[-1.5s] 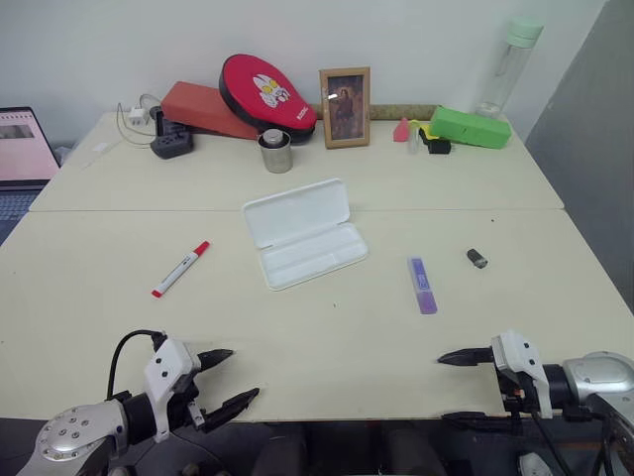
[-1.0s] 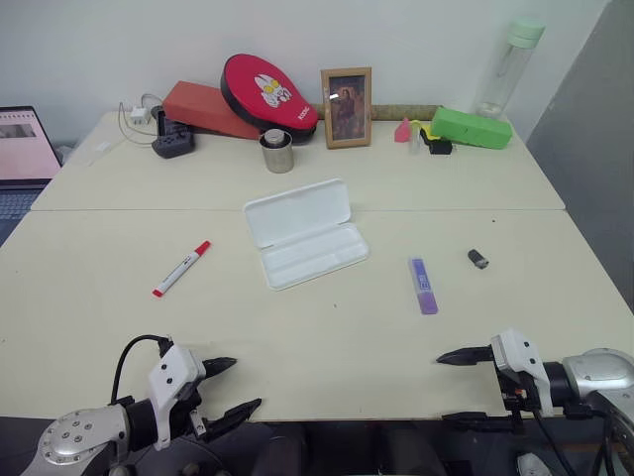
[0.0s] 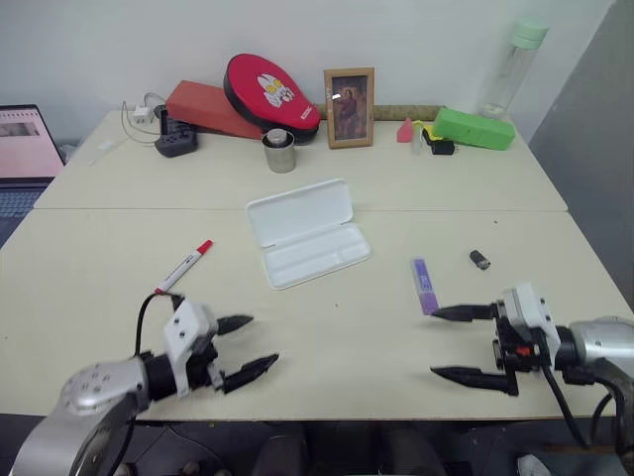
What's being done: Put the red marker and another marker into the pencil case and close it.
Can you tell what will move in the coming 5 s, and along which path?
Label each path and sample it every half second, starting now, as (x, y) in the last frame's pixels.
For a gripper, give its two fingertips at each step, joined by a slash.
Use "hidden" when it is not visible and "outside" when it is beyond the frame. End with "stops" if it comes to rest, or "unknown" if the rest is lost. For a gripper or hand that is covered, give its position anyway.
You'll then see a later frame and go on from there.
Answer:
white plastic pencil case: (305, 234) (305, 234) (305, 234) (305, 235) (304, 245) (312, 277) stops
left gripper: (254, 317)/(279, 355) (279, 298)/(300, 328) (305, 278)/(321, 301) (323, 268)/(332, 281) (322, 281)/(327, 287) (319, 317)/(322, 324) (320, 317)/(322, 329) (306, 264)/(319, 306) (233, 242)/(261, 270) (176, 242)/(209, 260) (180, 258)/(207, 271)
right gripper: (431, 313)/(430, 369) (426, 286)/(418, 338) (420, 259)/(406, 307) (417, 241)/(397, 287) (418, 245)/(402, 294) (426, 268)/(416, 322) (427, 275)/(418, 328) (427, 275)/(418, 328) (424, 250)/(409, 295) (413, 255)/(400, 303) (411, 252)/(399, 303)

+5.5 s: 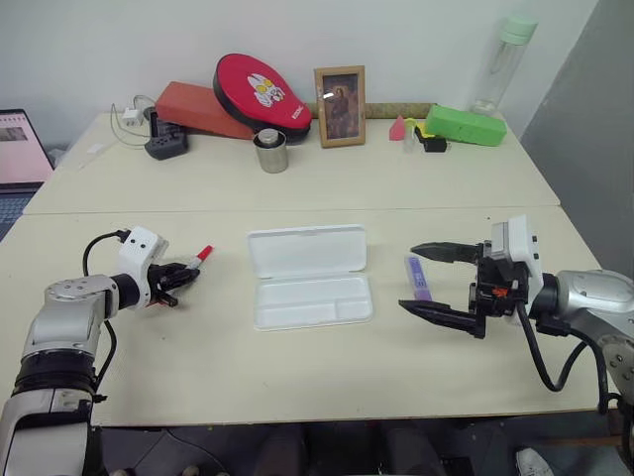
white marker with red cap: (181, 276) (184, 308) (280, 284) (300, 285) (312, 288) (317, 295) stops
purple pencil lead box: (422, 286) (422, 286) (422, 286) (422, 286) (422, 286) (422, 286) (422, 286) (422, 286) (416, 284) (434, 273) (347, 292)
left gripper: (191, 266)/(200, 272) (196, 297)/(203, 305) (288, 275)/(294, 287) (308, 278)/(312, 290) (323, 278)/(326, 294) (336, 263)/(340, 303) (348, 243)/(358, 288) (360, 223)/(376, 272) (363, 218)/(379, 269) (336, 226)/(351, 278) (237, 264)/(252, 312)
right gripper: (410, 249)/(398, 301) (414, 244)/(402, 297) (420, 238)/(408, 292) (425, 237)/(408, 290) (428, 238)/(408, 289) (428, 242)/(407, 290) (427, 257)/(405, 295) (426, 273)/(404, 300) (421, 281)/(413, 293) (443, 275)/(434, 287) (360, 285)/(358, 305)

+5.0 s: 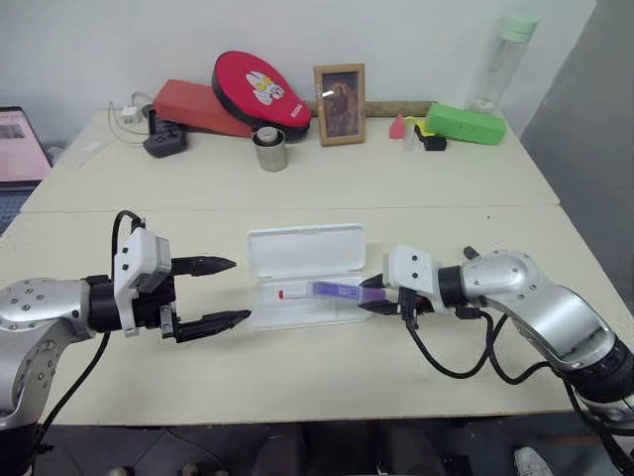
purple pencil lead box: (347, 292) (294, 298) (295, 306) (296, 309) stops
small black and grey eraser: (477, 258) (477, 258) (477, 258) hidden hidden (477, 258) (477, 258) (471, 256) (407, 285) (358, 309) (352, 308)
left gripper: (237, 264)/(252, 312) (216, 276)/(235, 324) (217, 273)/(236, 321) (232, 262)/(251, 311) (247, 251)/(267, 301) (308, 230)/(328, 282) (343, 215)/(366, 265) (346, 216)/(369, 267) (303, 242)/(321, 291) (276, 256)/(292, 306) (277, 259)/(295, 310)
right gripper: (360, 285)/(358, 305) (309, 291)/(308, 309) (309, 298)/(308, 315) (337, 275)/(330, 301) (364, 252)/(352, 287) (447, 227)/(421, 256) (479, 248)/(459, 266) (474, 252)/(468, 261) (407, 280)/(403, 289) (356, 303)/(353, 313) (349, 299)/(347, 312)

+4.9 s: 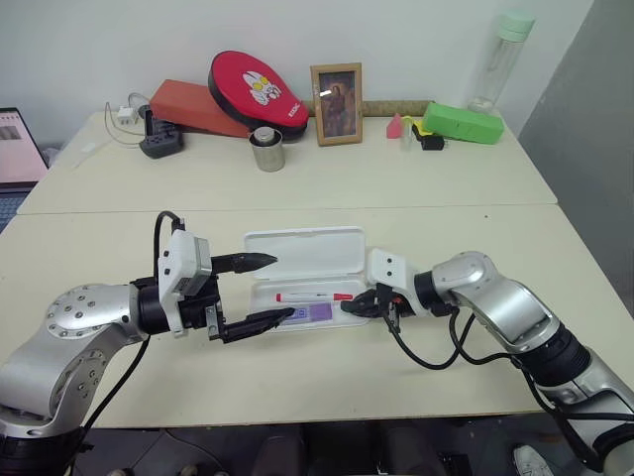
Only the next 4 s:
white plastic pencil case: (307, 280) (307, 280) (307, 280) (307, 280) (307, 280) (306, 288) (306, 302) stops
left gripper: (277, 259)/(295, 310) (274, 260)/(293, 309) (267, 244)/(289, 291) (222, 207)/(253, 245) (202, 204)/(236, 239) (204, 216)/(235, 253) (222, 240)/(245, 284) (228, 244)/(249, 287) (189, 216)/(225, 238)
right gripper: (350, 300)/(348, 310) (348, 292)/(345, 319) (345, 251)/(341, 296) (343, 195)/(333, 222) (341, 200)/(337, 208) (338, 232)/(336, 237) (338, 285)/(336, 290) (336, 293)/(334, 297) (396, 230)/(385, 244)

